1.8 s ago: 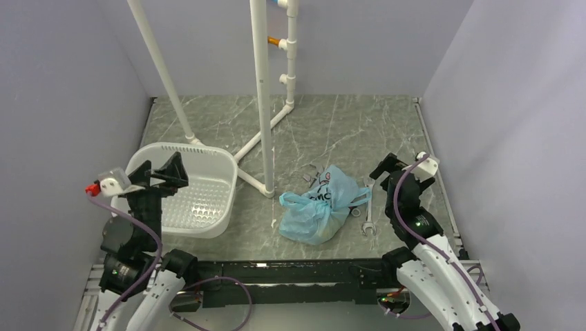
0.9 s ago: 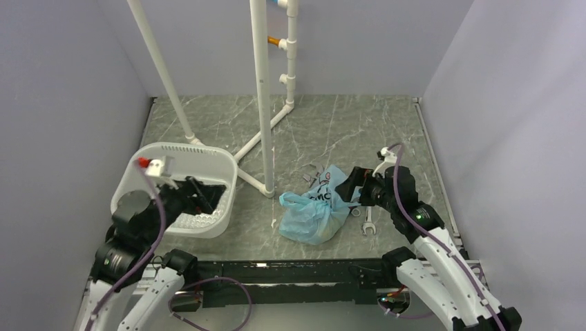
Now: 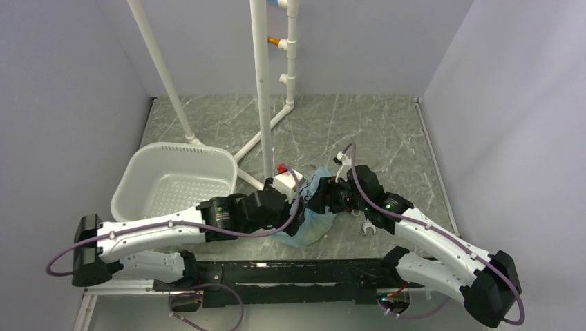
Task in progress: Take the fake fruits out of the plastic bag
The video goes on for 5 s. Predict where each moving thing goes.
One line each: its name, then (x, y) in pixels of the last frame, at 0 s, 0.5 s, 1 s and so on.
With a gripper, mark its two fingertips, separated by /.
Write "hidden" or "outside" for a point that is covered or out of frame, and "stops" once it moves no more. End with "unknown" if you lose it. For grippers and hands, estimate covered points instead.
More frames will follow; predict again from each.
light blue plastic bag: (311, 208) (300, 208) (299, 207) (295, 209) (293, 212) (297, 210) (302, 206) (298, 209) stops
robot's left gripper: (285, 204)/(304, 218) (286, 206)/(302, 217) (288, 207)/(296, 212) (290, 214)/(290, 214) (294, 218)/(294, 218) (286, 221)/(286, 221) (276, 217)/(288, 227) (292, 195)/(308, 210) (296, 204)/(296, 205) (286, 206)/(286, 206) (289, 207)/(289, 207)
robot's right gripper: (306, 204)/(320, 202) (304, 200)/(311, 199) (306, 200)/(316, 200) (301, 201)/(312, 199) (296, 204)/(305, 203) (309, 195)/(309, 195) (317, 186)/(317, 186) (313, 187)/(313, 187) (314, 188)/(314, 188) (317, 193)/(323, 193) (312, 204)/(327, 202)

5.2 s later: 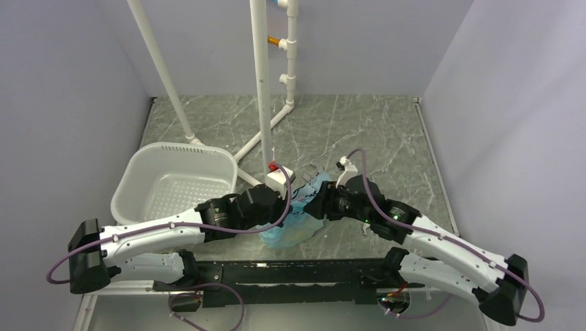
robot's left gripper: (292, 208)/(292, 208) (290, 211)/(290, 211) (280, 210)/(280, 210) (276, 212)/(276, 212) (277, 213)/(277, 213) (277, 212)/(277, 212) (277, 211)/(277, 211) (274, 213)/(274, 213) (274, 213)/(274, 213) (273, 208)/(287, 218) (302, 174)/(314, 202)
robot's right gripper: (305, 207)/(315, 207) (307, 198)/(308, 198) (328, 187)/(328, 187) (335, 190)/(343, 189) (290, 231)/(304, 218) (290, 223)/(296, 210) (296, 209)/(297, 208) (304, 211)/(304, 211) (337, 197)/(337, 197) (342, 188)/(343, 188) (330, 190)/(330, 190)

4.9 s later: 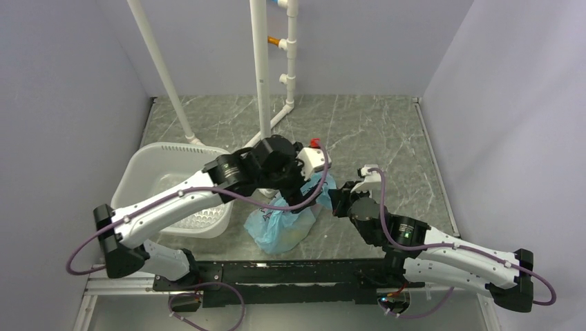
light blue plastic bag: (287, 216) (288, 213) (288, 208) (290, 207) (294, 210) (292, 211) (293, 212) (292, 212) (292, 211) (290, 205) (295, 194)
robot's left gripper: (303, 175)/(315, 203) (298, 177)/(301, 181) (284, 180)/(284, 180) (264, 192)/(264, 192) (268, 194)/(268, 194) (270, 196)/(270, 196) (273, 200)/(273, 200) (273, 200)/(273, 200) (274, 200)/(274, 200) (282, 213)/(282, 213) (293, 245)/(293, 245)
robot's right gripper: (330, 190)/(330, 190) (329, 189)/(329, 189) (331, 189)/(331, 189) (339, 194)/(339, 194) (341, 189)/(359, 190) (289, 206)/(306, 193) (302, 211)/(319, 194) (305, 215)/(325, 198) (304, 207)/(323, 196) (309, 178)/(309, 178) (301, 150)/(301, 150)

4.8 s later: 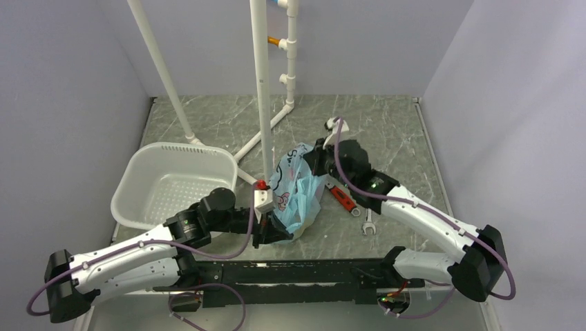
robot's left gripper: (292, 236)/(292, 236) (294, 260)/(294, 260) (283, 237)/(286, 255) (281, 221)/(289, 245) (301, 201)/(308, 231) (302, 231)/(307, 249) (290, 253)/(290, 253) (252, 221)/(252, 221) (247, 224)/(247, 224) (257, 230)/(257, 230) (259, 234)/(259, 234)
robot's right gripper: (304, 156)/(304, 156) (295, 159)/(295, 159) (307, 165)/(322, 159) (322, 194)/(338, 195) (316, 199)/(317, 199) (319, 174)/(319, 174) (317, 148)/(317, 148) (347, 153)/(347, 153) (343, 161)/(362, 159) (318, 184)/(331, 173) (295, 201)/(298, 199)

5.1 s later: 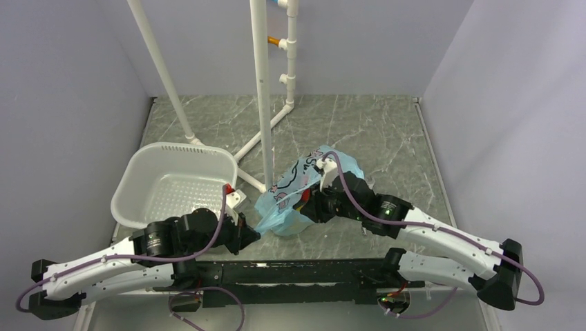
light blue plastic bag: (305, 189) (307, 191) (309, 191) (311, 190) (311, 188) (306, 192) (304, 192) (300, 191) (296, 191) stops
dark brown fake fruit: hidden hidden hidden hidden (297, 201) hidden hidden hidden (289, 202) (284, 203) (283, 202)
robot's left gripper: (260, 235)/(260, 235) (263, 235)/(263, 235) (266, 234)/(266, 234) (267, 236)/(267, 236) (254, 225)/(270, 244) (277, 173)/(300, 196) (291, 178)/(297, 183) (252, 163)/(252, 163) (251, 173)/(251, 173) (225, 166)/(225, 166) (234, 174)/(251, 184)
robot's right gripper: (301, 210)/(304, 208) (310, 203)/(326, 204) (305, 219)/(315, 222) (314, 197)/(329, 207) (322, 194)/(322, 194) (315, 197)/(315, 197) (316, 199)/(316, 199) (350, 206)/(350, 206) (345, 210)/(345, 210) (358, 204)/(358, 204) (338, 200)/(355, 200)

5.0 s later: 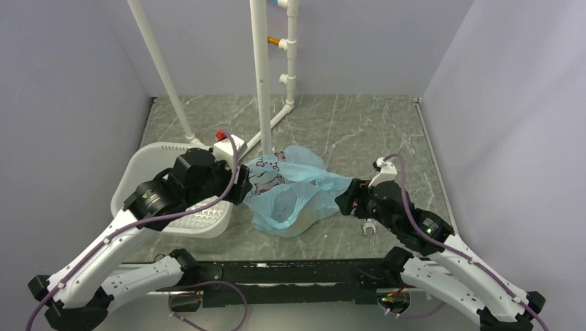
light blue plastic bag: (293, 191) (295, 193) (296, 192) (297, 194) (302, 197) (302, 200) (300, 198) (300, 204) (300, 209) (301, 208) (284, 218)
robot's left gripper: (234, 174)/(252, 186) (252, 171)/(265, 192) (280, 187)/(289, 207) (284, 193)/(297, 213) (279, 229)/(282, 235) (277, 249)/(278, 250) (275, 233)/(285, 254) (289, 206)/(302, 222) (281, 201)/(297, 213) (284, 216)/(294, 228) (247, 230)/(261, 235)
robot's right gripper: (337, 199)/(355, 199) (307, 207)/(320, 192) (291, 204)/(302, 191) (298, 222)/(301, 214) (310, 202)/(319, 197) (327, 163)/(337, 165) (309, 190)/(323, 185) (299, 221)/(308, 217) (306, 250)/(315, 247) (294, 229)/(302, 228) (290, 239)/(295, 238)

